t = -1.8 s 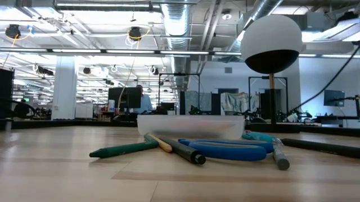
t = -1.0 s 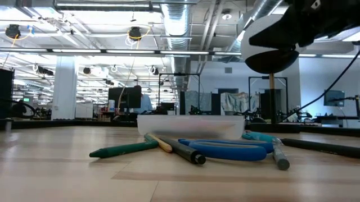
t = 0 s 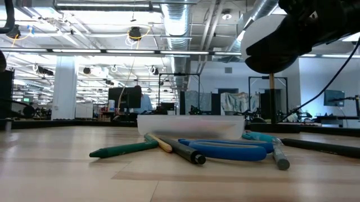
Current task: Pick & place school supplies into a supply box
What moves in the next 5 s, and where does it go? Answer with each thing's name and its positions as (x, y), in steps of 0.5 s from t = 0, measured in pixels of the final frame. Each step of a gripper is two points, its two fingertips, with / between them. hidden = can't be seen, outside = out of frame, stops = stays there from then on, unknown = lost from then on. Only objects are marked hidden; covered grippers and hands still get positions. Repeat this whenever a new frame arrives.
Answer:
robot's left gripper: outside outside outside outside outside outside outside outside outside outside (107, 43)/(107, 43)

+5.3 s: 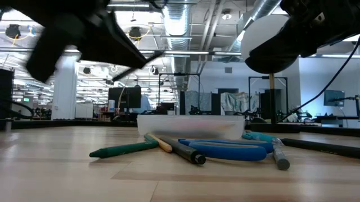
dark slim pen: (138, 66) (182, 84) (186, 102) (188, 126) (188, 131) stops
robot's left gripper: (146, 65)/(146, 65) (186, 83)/(186, 83) (192, 100)/(192, 102) (193, 102)/(193, 107) (198, 105)/(198, 105) (195, 99)/(195, 99) (154, 79)/(154, 79) outside outside outside (112, 116)/(112, 116)
robot's right gripper: (250, 54)/(250, 54) (250, 56)/(250, 56) (252, 59)/(252, 59) (253, 62)/(253, 62) (254, 66)/(254, 66) (255, 67)/(255, 67) (255, 67)/(255, 67) (254, 65)/(254, 65) (256, 65)/(256, 65) (265, 53)/(265, 53) (286, 59)/(286, 59)

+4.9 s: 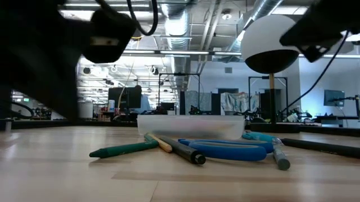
black pen: (323, 148) (323, 148) (323, 148) (323, 147) (322, 146) (321, 146) (331, 138) (306, 103) (240, 87) (199, 96) (190, 117)
robot's left gripper: (87, 120)/(87, 120) (121, 107)/(121, 107) (107, 113)/(107, 113) (107, 113)/(107, 113) (105, 114)/(105, 114) (105, 114)/(105, 114) (105, 114)/(105, 114) (106, 113)/(106, 113) (106, 113)/(106, 113) (103, 116)/(103, 116) (101, 116)/(101, 116)
robot's right gripper: (281, 41)/(281, 41) (307, 115)/(307, 115) (314, 130)/(315, 130) (315, 141)/(317, 140) (321, 155)/(322, 153) (324, 155)/(324, 154) (331, 150)/(331, 150) (306, 102)/(305, 102) (218, 86)/(219, 86) (184, 88)/(186, 88) (180, 103)/(183, 102)

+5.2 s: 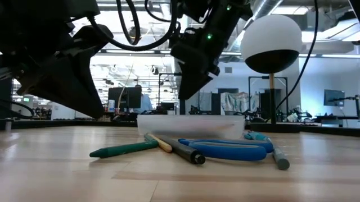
green crayon: (124, 149) (124, 149) (124, 149) (123, 149) (116, 146) (114, 145) (112, 145) (114, 144) (114, 144) (115, 145) (122, 128)
robot's left gripper: (103, 116)/(103, 116) (105, 101)/(102, 102) (146, 114)/(144, 111) (142, 130)/(145, 129) (125, 147)/(126, 151) (101, 155)/(86, 167) (96, 164)/(92, 168) (96, 165)/(93, 167) (96, 158)/(93, 160) (95, 158)/(92, 160) (106, 135)/(103, 136)
robot's right gripper: (180, 98)/(184, 97) (206, 51)/(208, 49) (266, 7)/(268, 6) outside outside stops

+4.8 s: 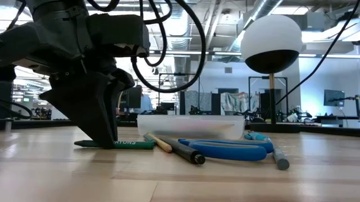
dark slim pen: (188, 131) (188, 131) (188, 131) (188, 131) (188, 131) (188, 131) (188, 131) (188, 131) (185, 131) (182, 131) (180, 131)
black pen: (190, 129) (190, 129) (190, 129) (190, 129) (190, 129) (190, 129) (190, 129) (190, 129) (187, 129) (184, 129) (182, 129)
green crayon: (115, 145) (134, 103) (183, 70) (191, 90) (190, 114) (189, 128) (189, 128) (189, 128) (186, 128) (183, 128) (180, 128)
teal utility knife: (258, 137) (258, 137) (258, 137) (258, 137) (258, 137) (258, 137) (258, 137) (258, 137) (262, 138) (267, 138) (281, 139)
robot's left gripper: (101, 151)/(98, 153) (120, 109)/(117, 109) (184, 64)/(183, 66) (189, 92)/(189, 93) (189, 99)/(189, 100) (186, 100)/(186, 103) (142, 101)/(138, 106) (104, 58)/(100, 63) (65, 2)/(53, 2) (63, 5)/(51, 5) (62, 5)/(51, 5)
robot's right gripper: outside outside outside outside outside outside (270, 77)/(274, 76) (258, 104)/(265, 103) (245, 111)/(253, 111) (251, 137)/(259, 135) (280, 144)/(287, 140)

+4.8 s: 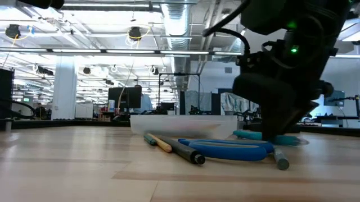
teal utility knife: (270, 138) (298, 141) (326, 144) (340, 147) (343, 148) (343, 149) (344, 149) (343, 149) (342, 149) (342, 149) (326, 123)
robot's left gripper: (63, 5)/(51, 5) (62, 6)/(50, 6) (62, 6)/(50, 6) (72, 11)/(63, 12) (77, 14)/(69, 16) stops
robot's right gripper: (267, 141)/(275, 138) (313, 151)/(315, 149) outside outside outside outside (357, 161)/(345, 154) (349, 159)/(344, 156) (348, 159)/(342, 156) (349, 160)/(343, 156) (348, 156)/(343, 153)

